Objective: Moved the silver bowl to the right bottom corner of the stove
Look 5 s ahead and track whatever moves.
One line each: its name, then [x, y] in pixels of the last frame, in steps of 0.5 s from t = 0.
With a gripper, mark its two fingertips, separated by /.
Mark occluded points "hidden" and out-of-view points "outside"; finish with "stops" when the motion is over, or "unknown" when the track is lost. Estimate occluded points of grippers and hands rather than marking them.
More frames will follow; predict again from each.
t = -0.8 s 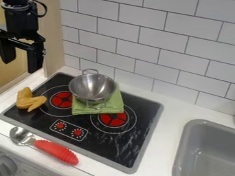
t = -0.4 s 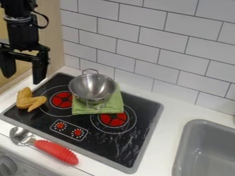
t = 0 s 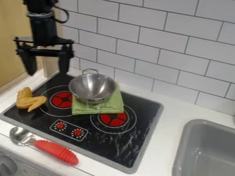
silver bowl: [93, 89] [93, 89] [93, 89] [95, 89] [100, 89] [108, 95] [119, 106] [131, 118] [149, 137] [155, 146] [155, 148]
black robot gripper: [32, 75]/[63, 76] [52, 86]/[83, 87] [60, 94]/[90, 93] [68, 96]/[87, 95] [76, 93]/[84, 92] [84, 96]/[92, 96] [93, 106]/[100, 106] [104, 118]/[111, 118] [119, 135]/[127, 137] [119, 139]/[133, 142] [110, 134]/[132, 140]

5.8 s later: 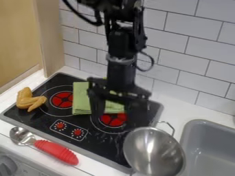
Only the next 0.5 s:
black robot gripper: [96, 125]/[131, 135] [113, 92]/[142, 106]

